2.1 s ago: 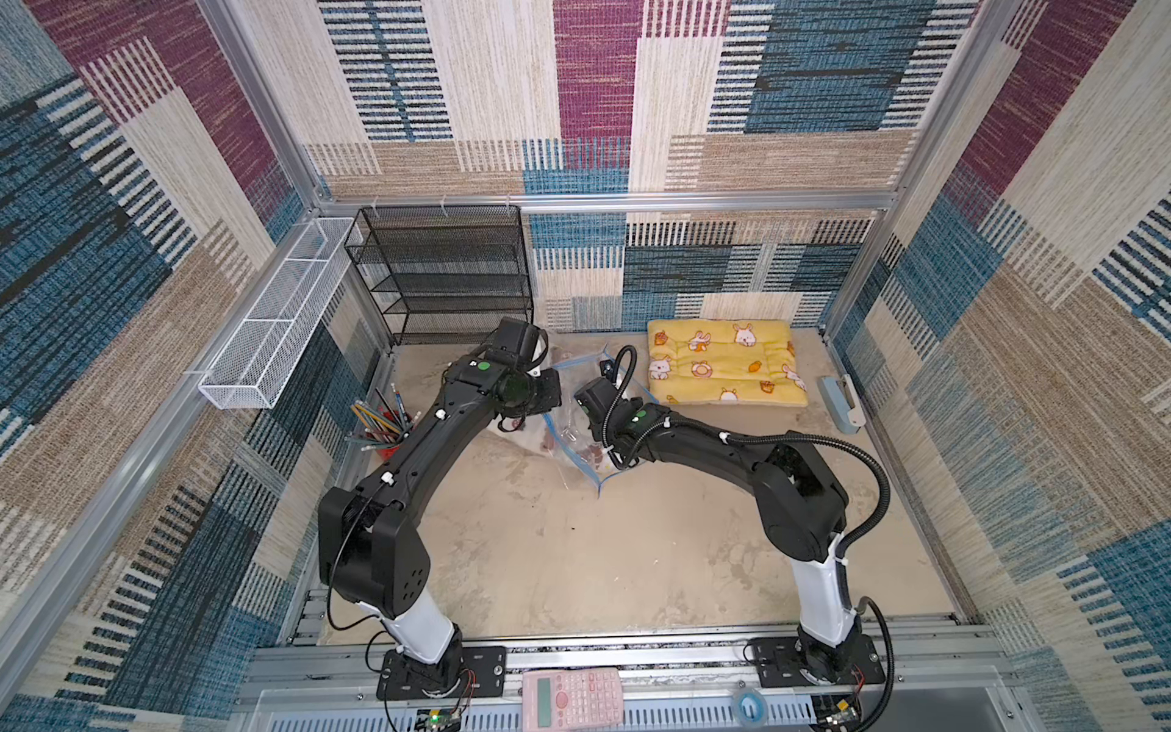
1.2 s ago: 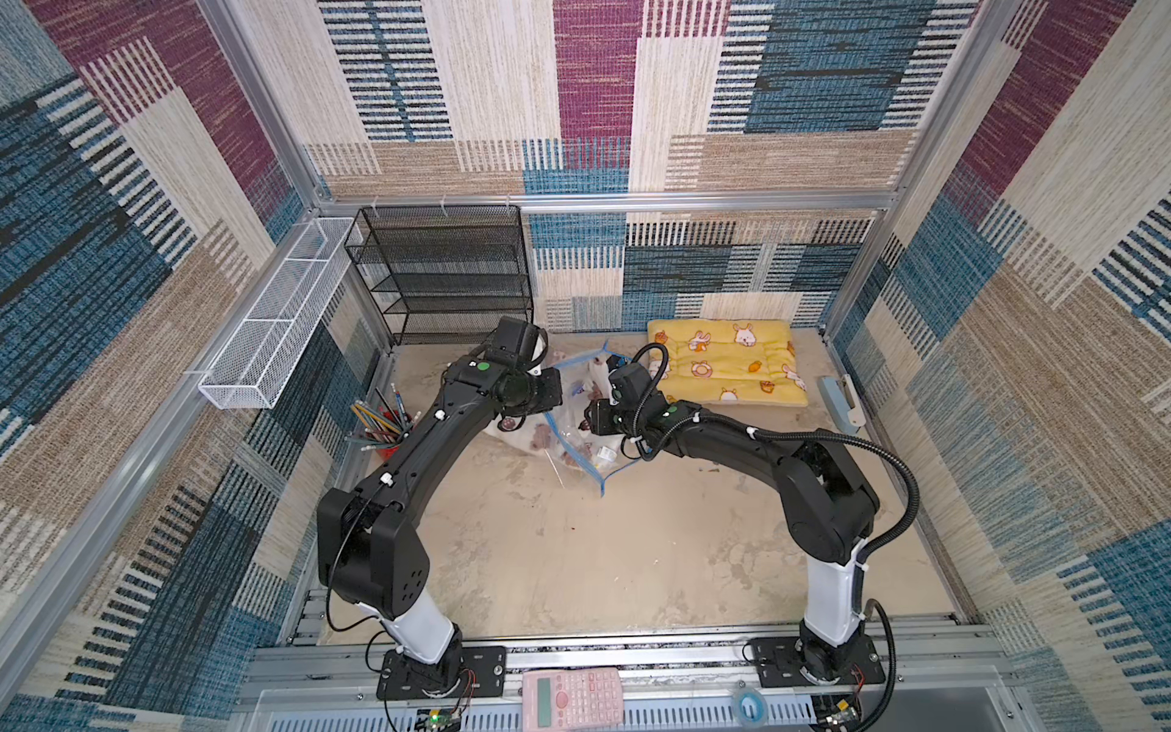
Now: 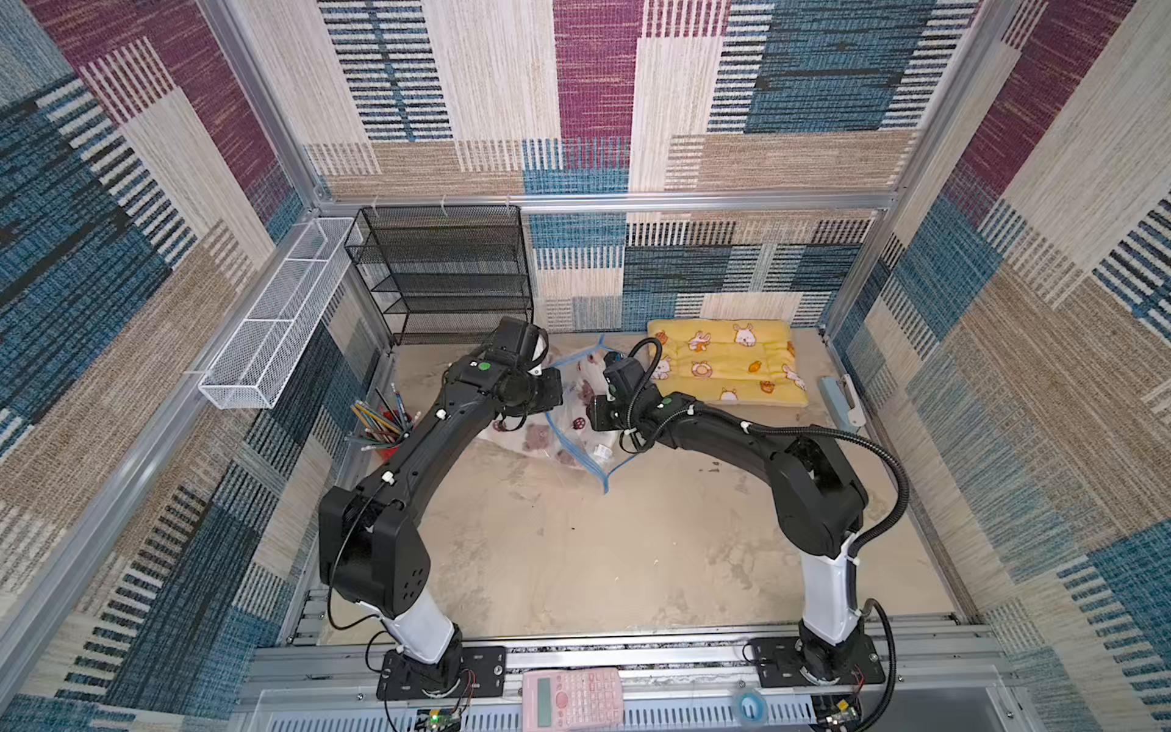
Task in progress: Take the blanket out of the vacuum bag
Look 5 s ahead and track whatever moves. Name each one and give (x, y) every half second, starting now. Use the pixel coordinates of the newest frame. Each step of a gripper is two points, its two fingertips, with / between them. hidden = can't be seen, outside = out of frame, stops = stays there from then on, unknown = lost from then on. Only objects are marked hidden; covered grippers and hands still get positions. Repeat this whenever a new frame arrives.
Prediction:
white bear-print blanket: (553, 412) (553, 412) (547, 414) (544, 416) (546, 415) (549, 415) (552, 417) (559, 412) (568, 415) (578, 422) (585, 414)
robot's right gripper: (588, 410)/(606, 409) (602, 422)/(628, 421) (581, 426)/(597, 427) (579, 431)/(599, 432) (580, 414)/(582, 414) (574, 413)/(576, 412) (588, 417)/(589, 416) (598, 395)/(599, 394) (604, 405)/(605, 404) (604, 433)/(605, 431) (614, 408)/(615, 406)

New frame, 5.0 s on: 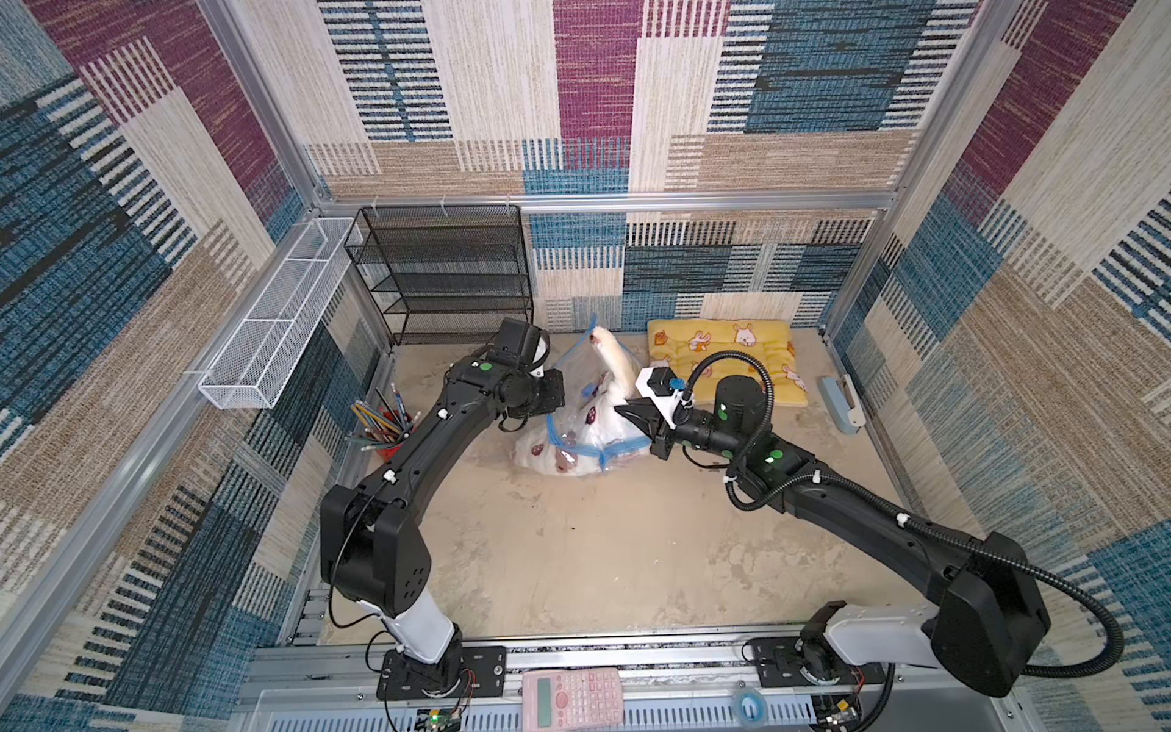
white bear-print blanket: (585, 414) (585, 403) (593, 404) (598, 403) (580, 392) (588, 381) (597, 377) (599, 371) (605, 373) (614, 377) (621, 380)
robot's right gripper: (614, 408)/(615, 406) (598, 375)/(599, 374) (600, 385)/(601, 385) (609, 383)/(610, 384) (564, 378)/(566, 379) (572, 359)/(573, 360) (589, 364)/(590, 364) (590, 369)/(591, 369) (602, 373)/(604, 373) (622, 376)/(624, 375) (639, 379)/(641, 378)

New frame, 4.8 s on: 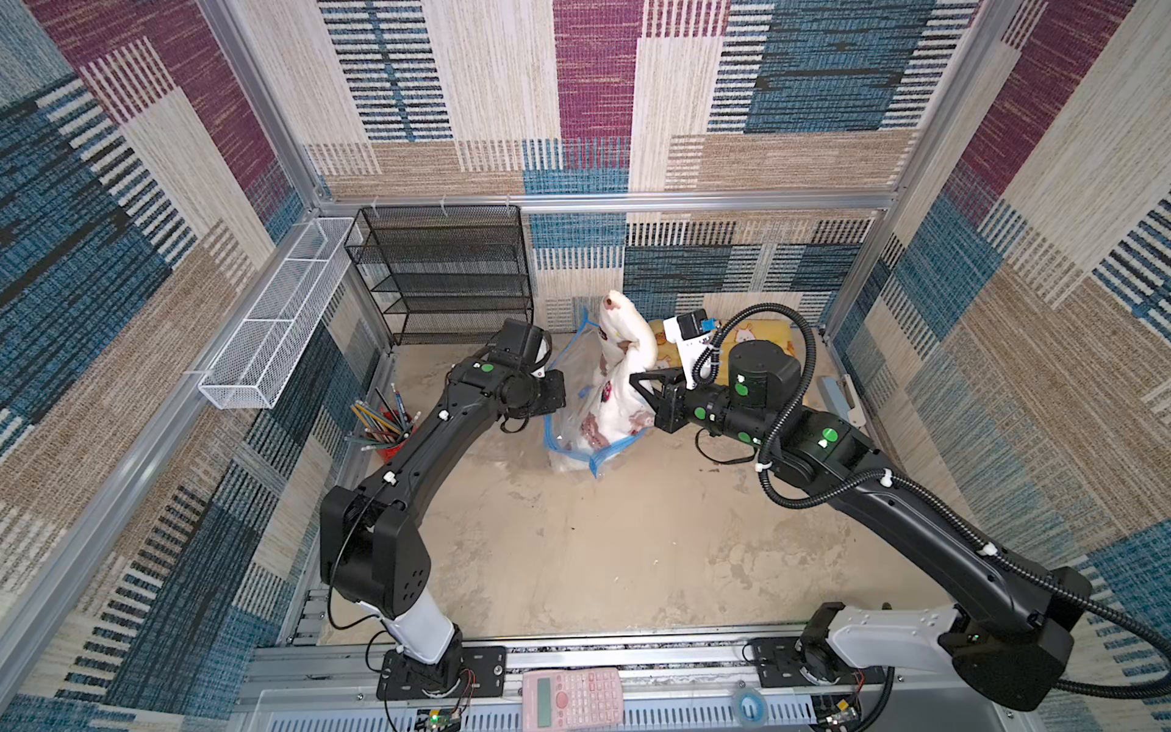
white bear-print blanket: (618, 379) (626, 382) (633, 382) (626, 388) (598, 392) (577, 401) (576, 411) (572, 417) (574, 432) (577, 433) (587, 430)
clear vacuum bag with blue zipper: (565, 404) (569, 404) (573, 404) (571, 406) (552, 407) (536, 411) (528, 414) (523, 416) (523, 430) stops
robot's left gripper: (558, 400)/(558, 400) (558, 400)/(558, 400) (558, 400)/(558, 400) (558, 401)/(558, 401) (526, 390)/(527, 390) (511, 397)/(511, 397) (531, 397)/(531, 397) (529, 396)/(530, 396) (530, 418)/(530, 418) (540, 417)/(540, 417) (545, 417)/(545, 417)
robot's right gripper: (631, 379)/(633, 378) (653, 378)/(655, 377) (671, 378)/(673, 378) (666, 386)/(668, 385) (638, 393)/(640, 393) (613, 398)/(614, 398) (623, 425)/(625, 425) (605, 431)/(607, 431) (601, 445)/(603, 445) (603, 445)/(604, 445) (608, 438)/(609, 438)

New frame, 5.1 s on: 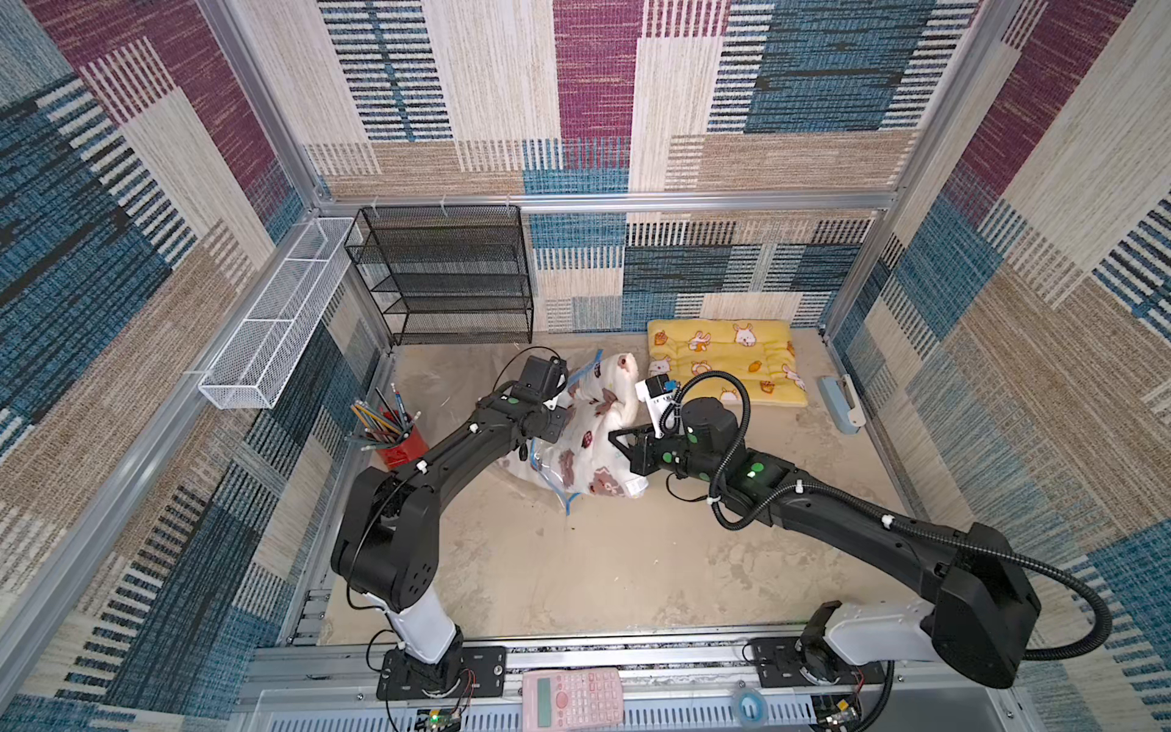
white bear-print blanket: (589, 430) (600, 428) (613, 425) (633, 434) (648, 448) (667, 455) (684, 459) (694, 451) (700, 423) (716, 419) (744, 460)
clear vacuum bag with blue zipper: (525, 430) (526, 429) (529, 426) (531, 428) (532, 430) (537, 430) (543, 428) stops
robot's right gripper: (609, 437)/(610, 436) (614, 438)/(615, 437) (630, 430)/(631, 429) (669, 441)/(671, 440) (712, 463)/(714, 463) (736, 477)/(738, 477) (755, 482)/(757, 483) (762, 472)/(764, 472) (756, 427)/(758, 428) (777, 387)/(779, 388) (783, 450)/(785, 450)

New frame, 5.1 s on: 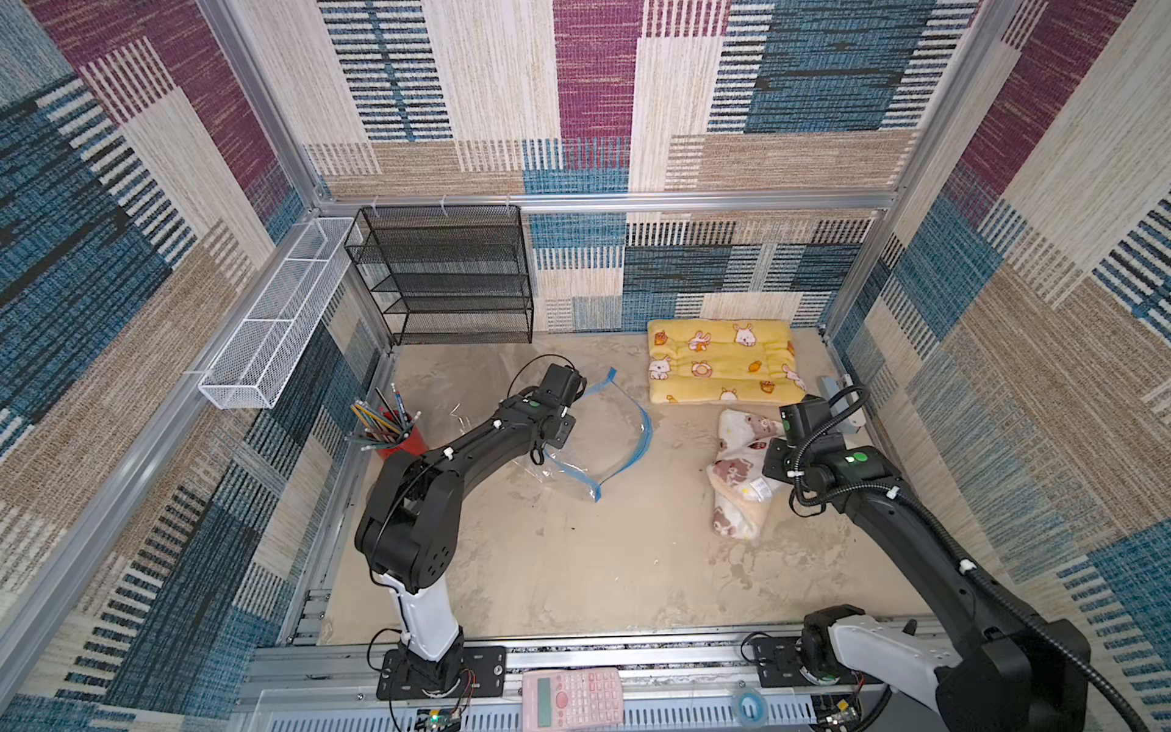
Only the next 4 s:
white bear-print blanket: (750, 468) (752, 470) (692, 468) (690, 465) (719, 470) stops
robot's left gripper: (546, 422)/(546, 422) (547, 420)/(547, 420) (547, 419)/(547, 419) (546, 419)/(546, 419) (546, 419)/(546, 419) (547, 419)/(547, 419) (533, 400)/(576, 418) (478, 405)/(529, 412) (432, 444)/(478, 442)
robot's right gripper: (782, 461)/(785, 461) (782, 484)/(785, 485) (704, 485)/(706, 485) (741, 465)/(744, 465) (767, 448)/(804, 449) (716, 460)/(745, 464) (743, 429)/(790, 438) (766, 443)/(817, 454) (781, 437)/(832, 451)

